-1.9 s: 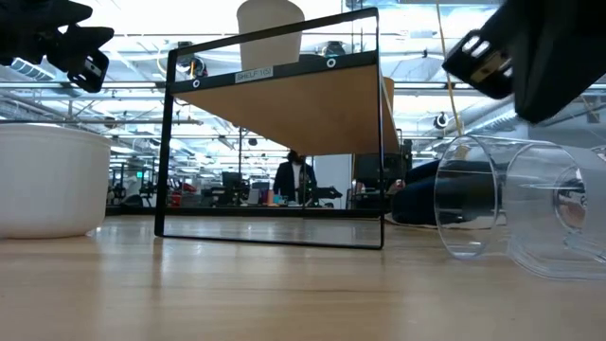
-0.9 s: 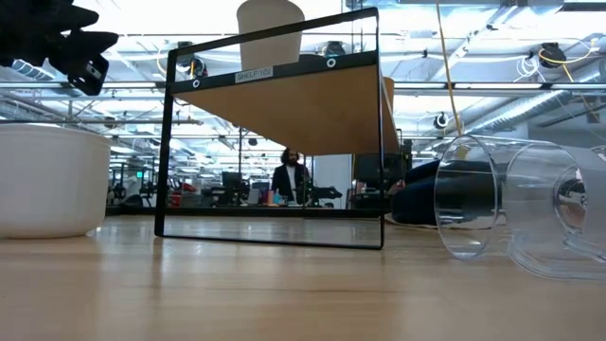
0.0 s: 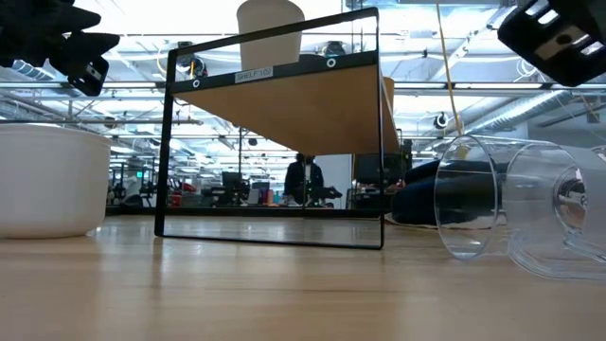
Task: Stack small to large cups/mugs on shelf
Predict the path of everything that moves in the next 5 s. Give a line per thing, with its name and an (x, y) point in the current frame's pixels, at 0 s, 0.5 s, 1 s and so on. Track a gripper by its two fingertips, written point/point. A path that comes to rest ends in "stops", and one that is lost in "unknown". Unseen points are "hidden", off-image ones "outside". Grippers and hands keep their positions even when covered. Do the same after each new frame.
clear plastic mug: (538, 205) (538, 205) (521, 203) (494, 201) (487, 200) (495, 201) (502, 202) (508, 201) (512, 196) (503, 196) (511, 198)
right gripper: outside (578, 224)/(604, 227) (562, 233)/(604, 240) (536, 246)/(604, 260) (533, 253)/(601, 268) (544, 256)/(595, 269) (556, 258)/(590, 270) (555, 250)/(584, 260) (536, 203)/(558, 210) (506, 147)/(519, 151) (489, 124)/(500, 129)

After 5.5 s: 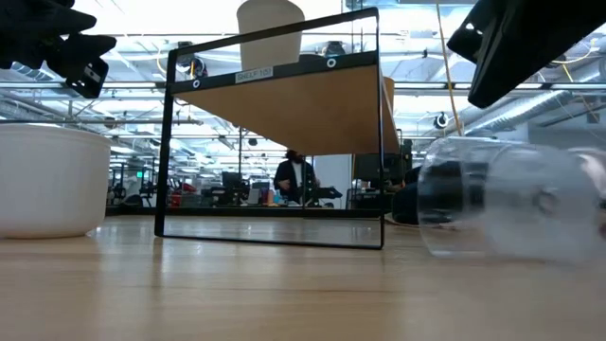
clear plastic mug: (519, 199) (530, 201) (541, 203) (547, 205) (547, 205) (547, 205) (547, 205) (547, 205) (548, 205) (550, 193) (552, 174)
left gripper: (116, 41)/(96, 20) outside outside outside outside (396, 39)/(384, 28) (403, 63)/(406, 49) (395, 65)/(405, 44) (444, 111)/(445, 66) (487, 135)/(480, 88) (498, 123)/(487, 93)

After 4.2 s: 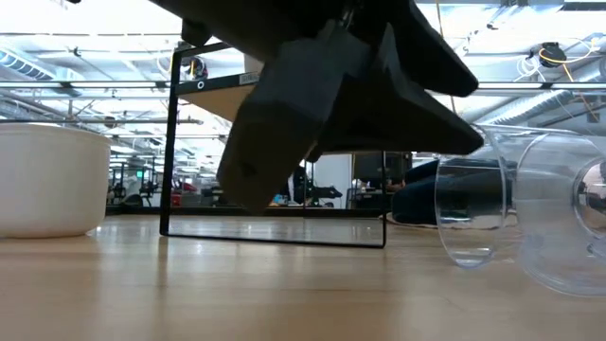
clear plastic mug: (549, 205) (551, 186) (552, 167) (518, 125) (387, 74) (263, 77) (176, 114) (90, 151) (57, 168) (62, 170) (62, 170)
left gripper: (480, 142)/(475, 85) (491, 130)/(482, 90) (502, 118)/(490, 95) (466, 70)/(463, 55) outside outside outside (123, 134)/(150, 138) (131, 110)/(160, 117) (144, 69)/(178, 81) outside

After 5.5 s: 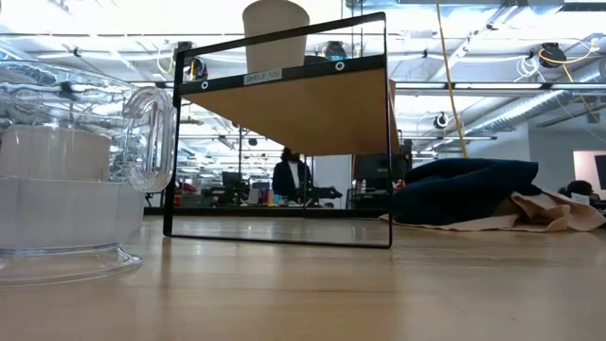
left gripper: outside (17, 68)/(0, 62) (17, 65)/(0, 59) (17, 62)/(0, 57) (53, 85)/(30, 78) (74, 106)/(49, 98) (75, 123)/(53, 118) (76, 140)/(58, 138) (82, 154)/(57, 153) (89, 156)/(60, 156) (93, 150)/(71, 149)

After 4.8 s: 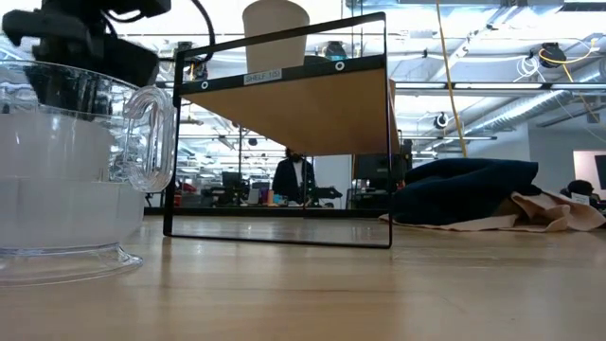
wide white cup: (49, 171) (48, 173) (48, 175) (48, 173) (49, 168) (49, 164) (45, 163) (75, 102) (104, 40) (134, 2) hidden
left gripper: (91, 150)/(68, 150) (96, 150)/(75, 149) (100, 150)/(82, 148) (102, 154)/(83, 152) (100, 161)/(80, 159) (100, 162)/(83, 160) (97, 159)/(83, 157) outside outside outside outside

